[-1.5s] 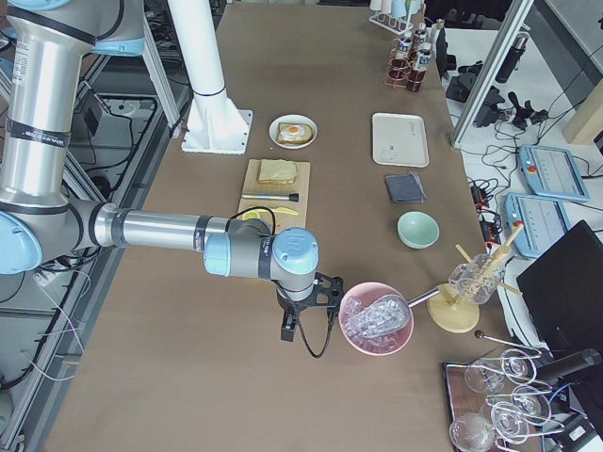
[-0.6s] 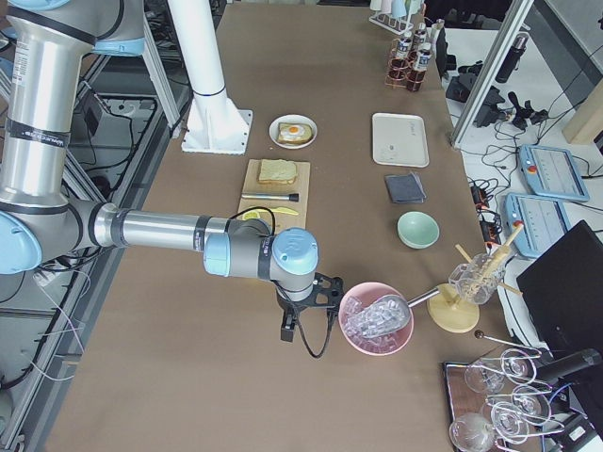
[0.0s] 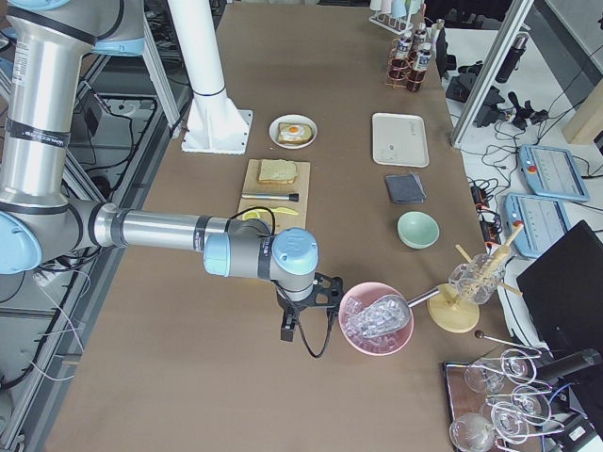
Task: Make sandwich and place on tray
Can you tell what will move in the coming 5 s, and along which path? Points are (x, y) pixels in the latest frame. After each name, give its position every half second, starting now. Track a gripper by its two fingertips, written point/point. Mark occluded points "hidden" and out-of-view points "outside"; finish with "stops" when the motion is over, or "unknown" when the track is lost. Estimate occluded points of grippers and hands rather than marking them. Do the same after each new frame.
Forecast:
robot's left gripper: outside/(322, 0) outside/(322, 0) outside/(322, 0) outside/(322, 0) outside/(323, 0) outside/(327, 0) outside outside outside (356, 17)/(352, 22) (346, 47)/(345, 52)
robot's right gripper: (297, 300)/(290, 333) (297, 300)/(290, 333) (301, 298)/(295, 331) (310, 288)/(306, 320) (313, 284)/(307, 316) (311, 284)/(305, 316) (312, 282)/(306, 314) (326, 254)/(327, 286) (335, 226)/(341, 257) (344, 199)/(346, 227) (332, 174)/(331, 198)

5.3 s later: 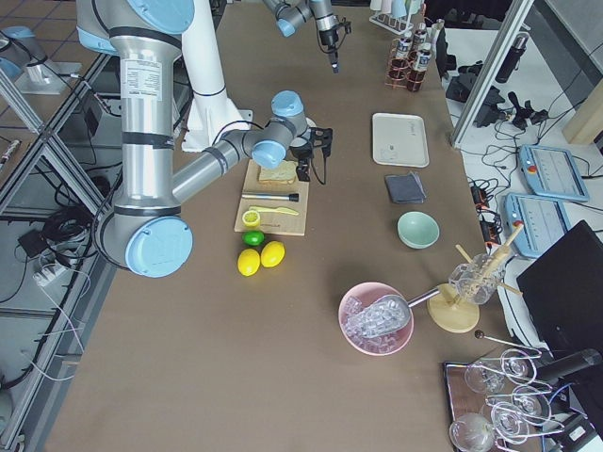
plain bread slice: (278, 171) (278, 171) (278, 171) (278, 171) (278, 171) (279, 169) (284, 161) (289, 153) (292, 145) (293, 140) (295, 134)
robot's left gripper: (337, 67)/(336, 73) (327, 87)/(326, 93) (323, 91)/(322, 98) stops
robot's right gripper: (311, 160)/(307, 181) (283, 156)/(280, 177) (270, 166)/(268, 180) (268, 171)/(266, 183) (265, 172)/(264, 184) (264, 174)/(263, 183) (265, 170)/(265, 171) (273, 155)/(272, 156) (280, 140)/(280, 141) (284, 124)/(284, 125) (285, 121)/(285, 122)

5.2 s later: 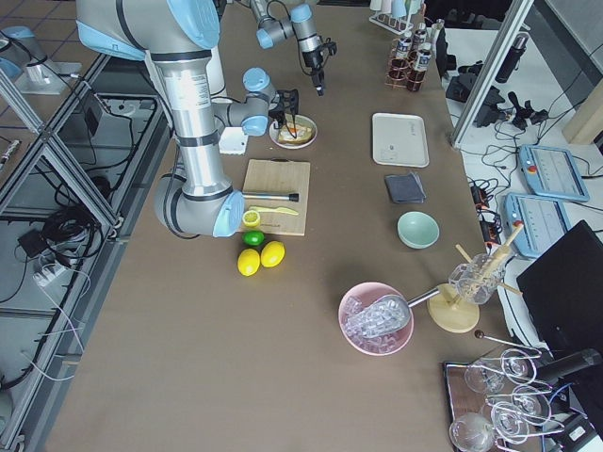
robot's left gripper: (323, 89)/(321, 95) (323, 89)/(320, 96) (323, 90)/(320, 96) (322, 91)/(319, 97) (315, 95)/(313, 101) (303, 102)/(302, 108) (297, 111)/(297, 114) (297, 115)/(297, 117) (296, 117)/(296, 119) (295, 119)/(295, 119) (301, 117)/(301, 118)
robot's right gripper: (284, 123)/(284, 124) (280, 131)/(280, 131) (277, 133)/(277, 135) (292, 129)/(291, 147) (325, 149)/(324, 168) (347, 175)/(351, 195) (349, 201)/(356, 224) (349, 204)/(356, 227) (349, 205)/(356, 228) (349, 206)/(356, 229) (345, 217)/(353, 240)

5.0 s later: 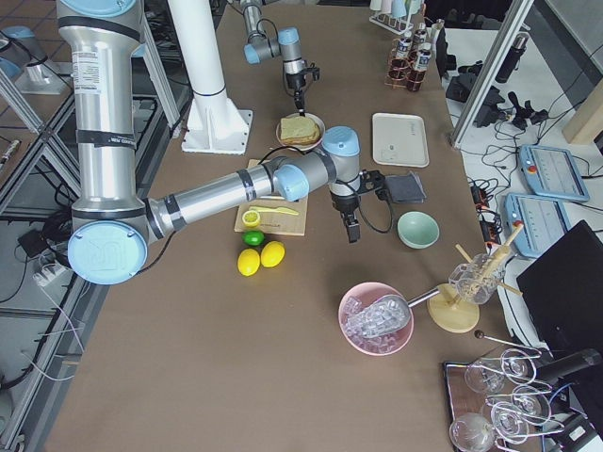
plain bread slice: (299, 127) (332, 125) (366, 123) (381, 128) (394, 133) (400, 136) (400, 139) stops
round white plate: (301, 132) (334, 130) (368, 127) (382, 132) (395, 136) (401, 139) stops
bread slice with fried egg: (301, 134) (334, 131) (368, 129) (382, 133) (395, 138) (401, 141) stops
robot's left gripper: (303, 117)/(303, 117) (327, 110)/(327, 110) (364, 111)/(365, 111) (392, 113)/(392, 113) (399, 116)/(399, 116) (398, 118)/(398, 120) (399, 97)/(400, 105) (377, 65)/(377, 72) (360, 20)/(357, 29) outside outside
robot's right gripper: (344, 218)/(352, 241) (340, 226)/(347, 252) (336, 240)/(343, 268) (331, 252)/(338, 281) (328, 259)/(334, 288) (327, 265)/(333, 294) (323, 268)/(328, 298) (315, 275)/(319, 305) (308, 284)/(309, 316) (305, 288)/(305, 320) (304, 289)/(304, 321)

